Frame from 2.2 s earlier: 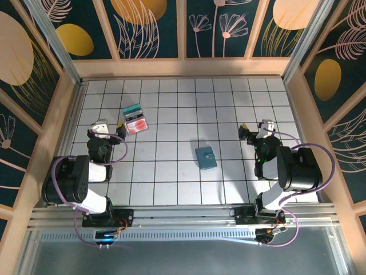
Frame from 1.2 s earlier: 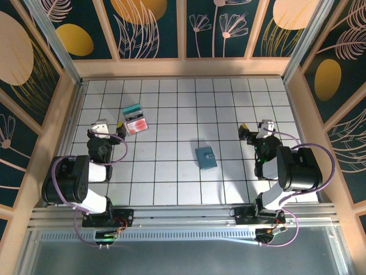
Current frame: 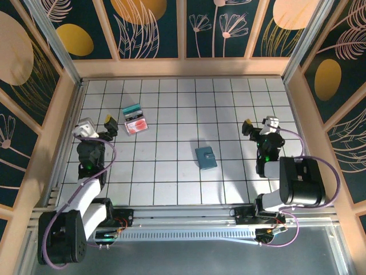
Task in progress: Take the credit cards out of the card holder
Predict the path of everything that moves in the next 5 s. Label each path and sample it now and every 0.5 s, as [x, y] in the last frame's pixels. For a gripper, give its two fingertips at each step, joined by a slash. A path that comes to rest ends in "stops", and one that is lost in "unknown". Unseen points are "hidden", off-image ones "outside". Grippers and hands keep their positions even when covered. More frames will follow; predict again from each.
robot's left gripper: [87, 122]/[107, 116] [104, 122]/[121, 115] [150, 129]/[168, 126] [174, 141]/[189, 140] [188, 155]/[198, 156] [193, 161]/[202, 160] [195, 160]/[205, 160] [198, 156]/[205, 156] [197, 155]/[203, 155] [200, 154]/[200, 154] [198, 153]/[198, 153]
robot's right gripper: [249, 120]/[268, 123] [256, 113]/[274, 119] [252, 121]/[270, 130] [246, 123]/[265, 131] [231, 135]/[242, 140] [215, 152]/[221, 155] [212, 159]/[216, 162] [210, 159]/[213, 162] [209, 159]/[212, 161] [209, 159]/[212, 161] [209, 147]/[216, 152]

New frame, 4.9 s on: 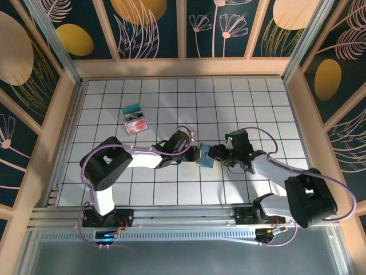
teal card holder: [206, 155] [207, 140] [207, 138] [207, 137] [206, 135] [203, 134] [200, 126] [200, 125] [199, 126] [199, 125] [198, 124]
robot's left gripper: [199, 154]/[199, 154] [199, 138]/[199, 138] [198, 137]/[198, 137] [200, 135]/[200, 135] [198, 133]/[200, 134] [172, 128]/[187, 129] [168, 124]/[182, 130] [182, 127]/[192, 136] [194, 129]/[198, 135] [196, 132]/[197, 134] [195, 132]/[196, 133]
robot's right gripper: [209, 154]/[215, 157] [211, 128]/[222, 133] [208, 126]/[218, 129] [206, 127]/[213, 129] [207, 126]/[209, 126] [205, 125]/[206, 125] [201, 115]/[203, 116] [199, 116]/[200, 116] stops

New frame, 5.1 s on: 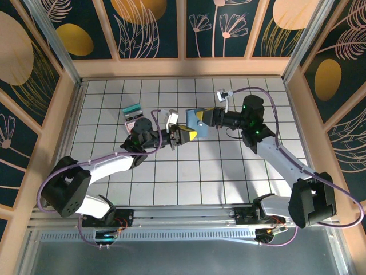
teal card holder: [197, 123] [190, 120] [185, 119] stops
robot's left gripper: [194, 131]/[195, 131] [188, 129]/[188, 129] [183, 126]/[183, 127] stops
robot's right gripper: [197, 114]/[199, 113] [207, 107]/[215, 107] [196, 116]/[203, 117] [188, 120]/[194, 120] [185, 120]/[191, 120] [188, 119]/[189, 119] [190, 119]/[190, 119] [191, 119]/[191, 119] [199, 118]/[199, 118] [204, 118]/[211, 119] [195, 117]/[207, 116]

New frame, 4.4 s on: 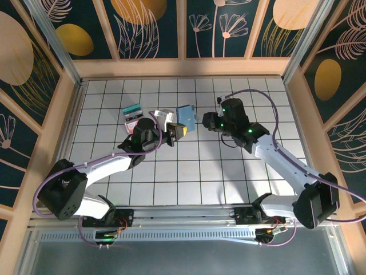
teal card holder: [186, 119] [187, 119] [188, 119] [192, 122] [195, 125] stops
robot's left gripper: [183, 127]/[184, 127] [184, 126]/[185, 126] [186, 126]/[187, 126] [190, 129]/[190, 130] [192, 134]/[192, 135] [193, 134]/[193, 135] [195, 128]/[198, 135] [194, 123]/[200, 132] [192, 120]/[201, 127] stops
robot's right gripper: [204, 118]/[209, 119] [197, 117]/[209, 116] [200, 118]/[207, 118] [202, 121]/[207, 120] [204, 127]/[206, 123] [204, 127]/[204, 126] [202, 129]/[202, 129] [204, 126]/[205, 126] stops

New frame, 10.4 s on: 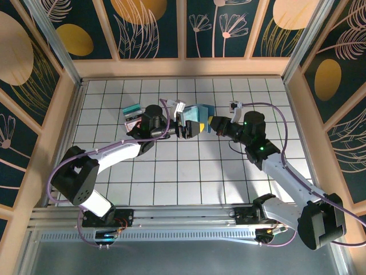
teal card holder: [198, 119] [199, 119] [202, 118] [205, 116] [203, 117] [201, 117] [201, 119] [202, 120] [203, 120] [204, 121] [206, 121]
robot's left gripper: [193, 120]/[203, 125] [195, 119]/[205, 124] [197, 118]/[205, 122] [197, 117]/[202, 121] [197, 117]/[202, 120] [195, 117]/[197, 118] [195, 119]/[196, 119] [197, 121]/[198, 121] [197, 121]/[198, 121] [195, 119]/[199, 121] [195, 118]/[196, 119]
robot's right gripper: [209, 119]/[209, 119] [209, 119]/[209, 119] [208, 118]/[208, 118] [209, 117]/[209, 117] [207, 117]/[208, 117] [208, 117]/[208, 117] [202, 113]/[210, 114] [197, 114]/[207, 115] [197, 114]/[205, 115] [202, 114]/[203, 114] [204, 114]/[208, 115]

